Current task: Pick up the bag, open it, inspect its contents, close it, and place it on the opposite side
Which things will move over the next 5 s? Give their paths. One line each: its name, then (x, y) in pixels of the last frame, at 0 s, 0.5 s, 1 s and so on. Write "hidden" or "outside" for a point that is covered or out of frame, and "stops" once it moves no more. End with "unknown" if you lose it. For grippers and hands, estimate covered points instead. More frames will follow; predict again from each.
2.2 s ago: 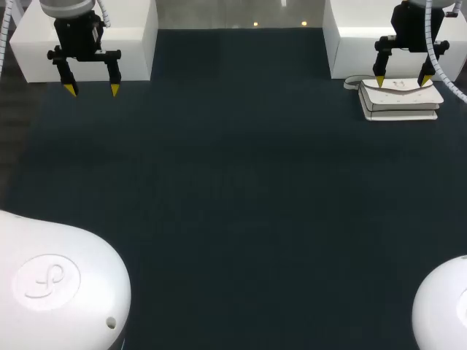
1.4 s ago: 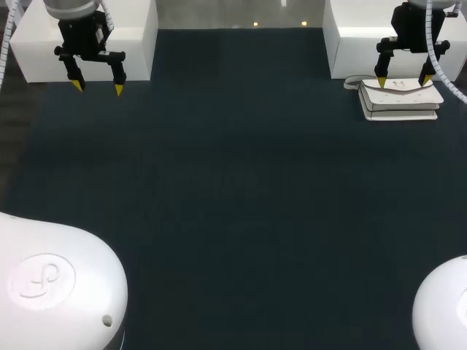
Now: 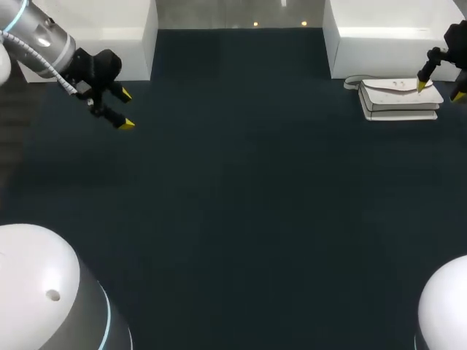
white handbag: (400, 99) (400, 99) (400, 99) (400, 99) (400, 99) (395, 101) (387, 104) (379, 107) (377, 108) (361, 112) (339, 121)
robot's left gripper: (127, 110) (138, 111) (145, 112) stops
robot's right gripper: (438, 92) (445, 92) (449, 92) (449, 92) (445, 93) (438, 94) (431, 96) (414, 101) (413, 100) (399, 98) (374, 114)

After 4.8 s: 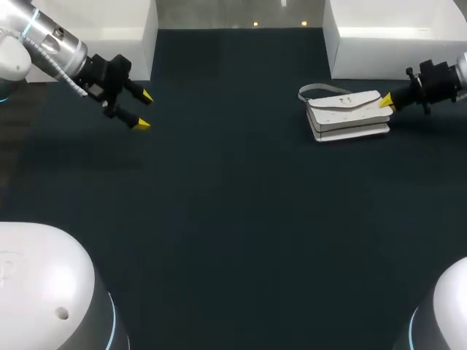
white handbag: (349, 115) (325, 129) (313, 135) (312, 135) (309, 135) (294, 137) (280, 139) (265, 141) (255, 143) (254, 143) (249, 142)
robot's right gripper: (384, 107) (362, 121) (349, 131) (353, 131) (349, 131) (329, 133) (315, 133) (306, 135) (291, 140) (295, 140) (288, 139)

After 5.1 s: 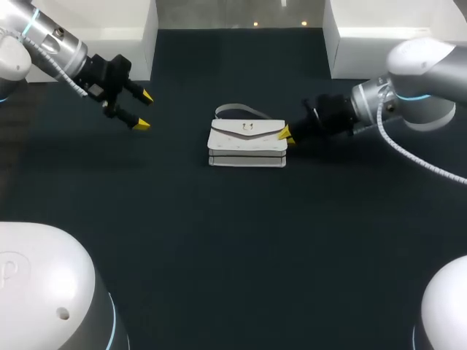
white handbag: (247, 142) (242, 140) (237, 139) (233, 137) stops
robot's left gripper: (145, 111) (145, 111) (145, 111) (145, 111) (145, 111) (145, 111) (157, 106) (164, 101) (169, 102) (181, 100) (187, 100)
robot's right gripper: (285, 138) (270, 135) (269, 132) (276, 128) (288, 102) (282, 101) (271, 101) (266, 113) (266, 116) (261, 132) (262, 138)

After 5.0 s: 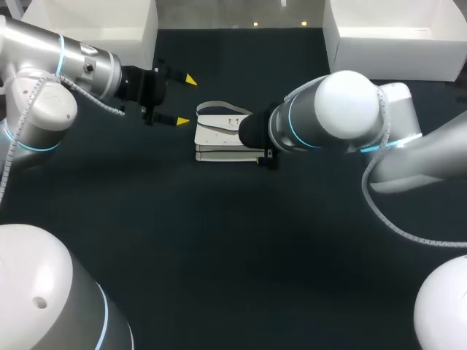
robot's left gripper: (187, 100) (196, 105) (198, 109) (197, 110) (204, 114) (210, 122) (213, 122) (214, 110) (212, 84) (211, 83) (209, 103)

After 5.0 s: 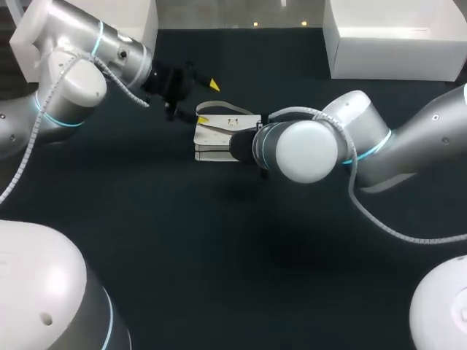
robot's left gripper: (209, 103) (211, 116) (212, 120) (213, 122) (217, 122) (217, 117) (217, 105) (214, 99) (214, 105) (218, 106) (223, 104)

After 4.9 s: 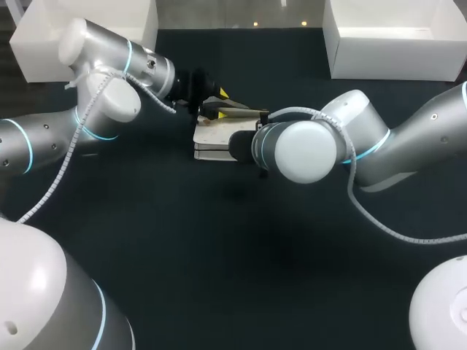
white handbag: (233, 135) (233, 133) (233, 132) (231, 122) (228, 113) (226, 110) stops
robot's left gripper: (223, 105) (223, 103) (223, 102) (222, 90) (217, 76) (215, 71) (214, 69) (206, 70) stops
robot's right gripper: (256, 142) (256, 142) (256, 142) (254, 135) (256, 120) (252, 109) (245, 102) (246, 92) (244, 93) (241, 101) (243, 107)

